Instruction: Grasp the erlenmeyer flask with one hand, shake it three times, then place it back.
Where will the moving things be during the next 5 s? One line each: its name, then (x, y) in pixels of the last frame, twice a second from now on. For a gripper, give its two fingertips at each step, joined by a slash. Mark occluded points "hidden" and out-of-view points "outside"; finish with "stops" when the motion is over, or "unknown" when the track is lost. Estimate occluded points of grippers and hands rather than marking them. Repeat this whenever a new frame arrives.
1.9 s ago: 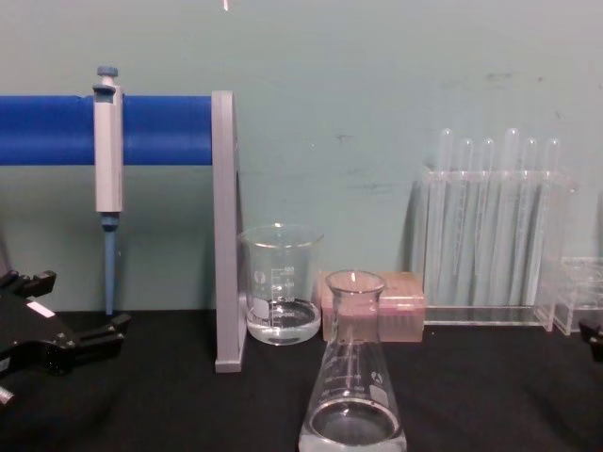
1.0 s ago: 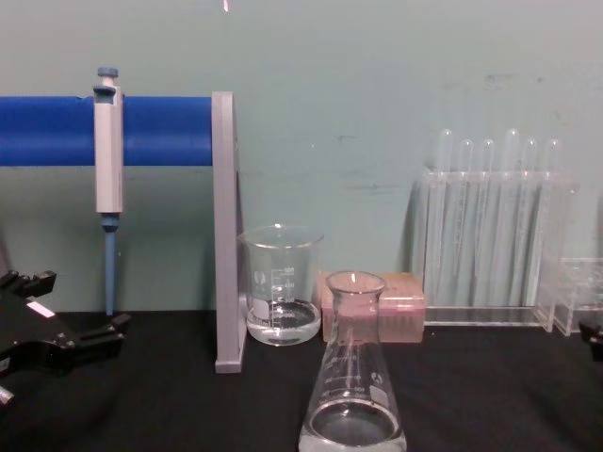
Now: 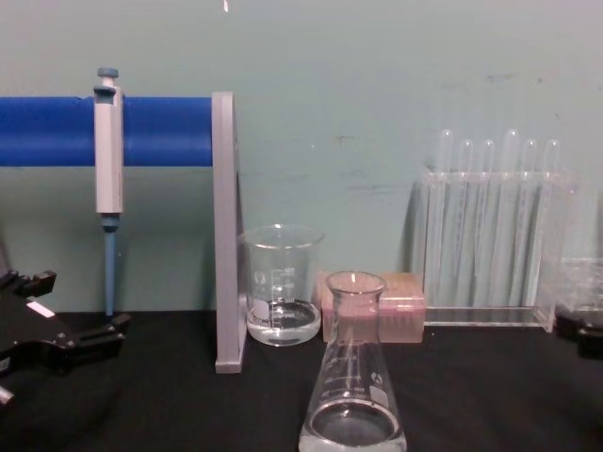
robot's right gripper: (561, 319)/outside (499, 318)/(552, 273) (455, 321)/(505, 273) (417, 322)/(465, 277) (379, 322)/(425, 280) (349, 321)/(393, 280) (334, 316)/(379, 277) (322, 320)/(367, 281) (317, 325)/(362, 288) (318, 325)/(363, 287) (322, 320)/(357, 290)

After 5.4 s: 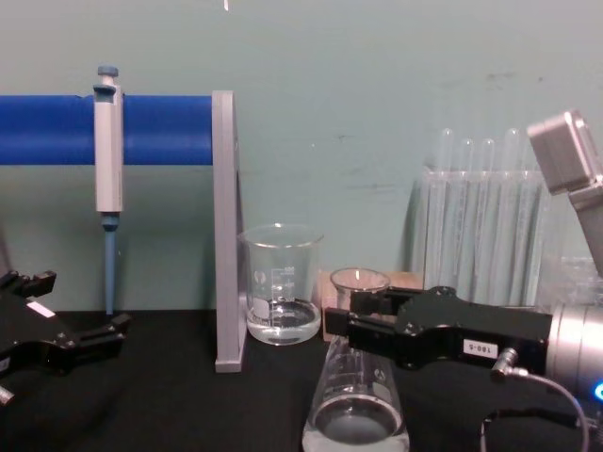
glass erlenmeyer flask: (357, 371) (357, 371) (374, 352) (405, 311) (440, 255) (453, 236) (456, 239) (433, 248) (380, 267) (385, 260) (447, 249)
robot's right gripper: (330, 313)/(351, 296) (330, 313)/(351, 296) (355, 295)/(376, 281) (386, 242)/(409, 231) (429, 183)/(456, 176) (445, 160)/(472, 154) (446, 166)/(473, 159) (426, 174)/(452, 167) (362, 189)/(386, 178) (361, 186)/(386, 176) (430, 170)/(458, 162)

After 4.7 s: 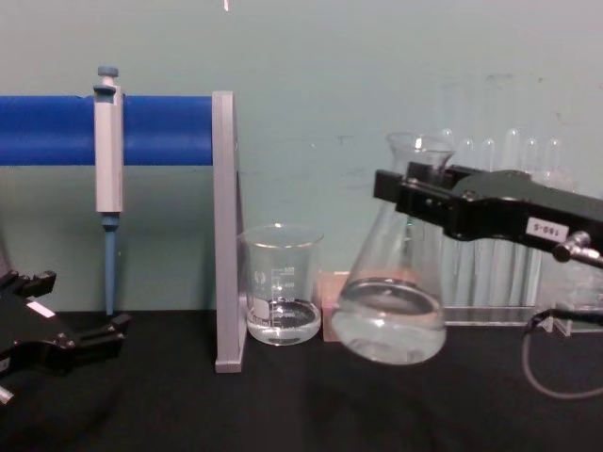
glass erlenmeyer flask: (396, 253) (492, 246) (581, 238) (556, 241) (470, 250) (397, 269) (371, 276) (378, 271) (448, 258) (542, 243) (581, 238)
robot's right gripper: (383, 178)/(410, 169) (481, 169)/(511, 162) (571, 170)/outside (548, 171)/(580, 164) (449, 178)/(477, 169) (368, 196)/(395, 184) (341, 203)/(367, 188) (352, 198)/(378, 185) (426, 180)/(454, 169) (538, 173)/(569, 164) (573, 172)/outside

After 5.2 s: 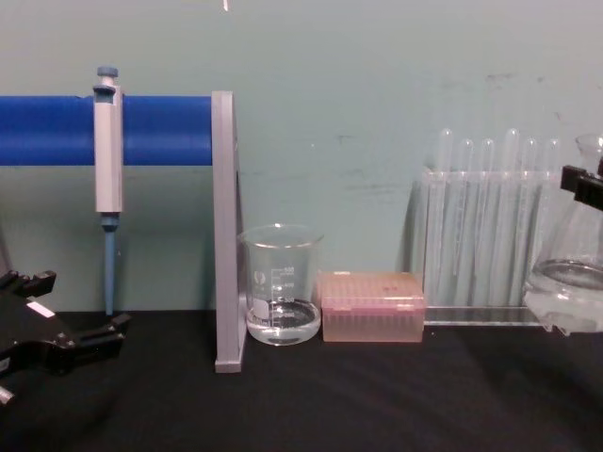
glass erlenmeyer flask: (585, 237) (550, 238) (469, 243) (416, 254) (391, 264) (386, 267) (386, 271) (387, 281) (381, 311) (373, 333) (367, 352)
robot's right gripper: (571, 173)/(601, 165) (534, 172)/(564, 164) (449, 175)/(475, 165) (396, 184)/(421, 173) (372, 194)/(397, 182) (369, 196)/(394, 185) (368, 196)/(392, 184) (368, 210)/(393, 198) (362, 242)/(385, 229) (353, 267)/(376, 252) (343, 288)/(366, 272)

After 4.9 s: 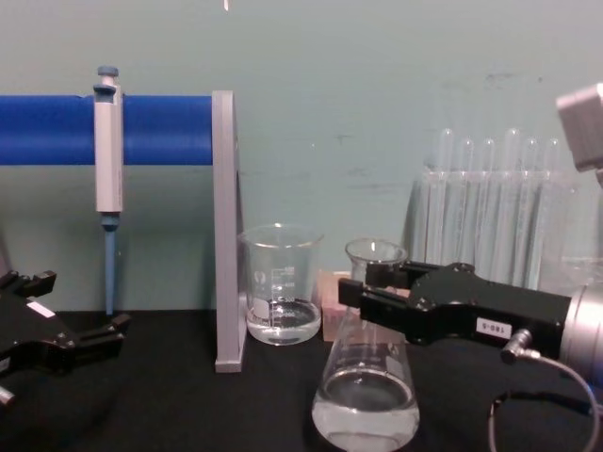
glass erlenmeyer flask: (367, 350) (366, 358) (364, 365) (363, 372) stops
robot's right gripper: (344, 284)/(367, 268) (340, 303)/(363, 286) (337, 312)/(359, 294) (336, 316)/(358, 299) (337, 317)/(359, 300) (337, 317)/(359, 300) (329, 329)/(367, 300) (325, 331)/(373, 293) (325, 330)/(373, 293) (331, 334)/(379, 295) (383, 349)/(429, 310)

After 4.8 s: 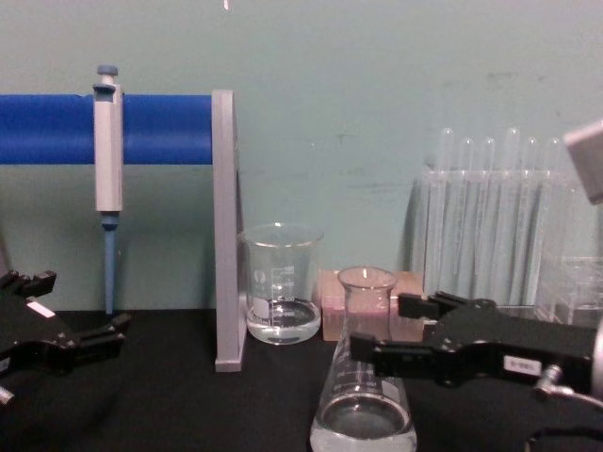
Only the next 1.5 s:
robot's right gripper: (356, 341)/(403, 301) (435, 346)/(483, 312) (495, 295)/(555, 271) (502, 312)/(566, 293)

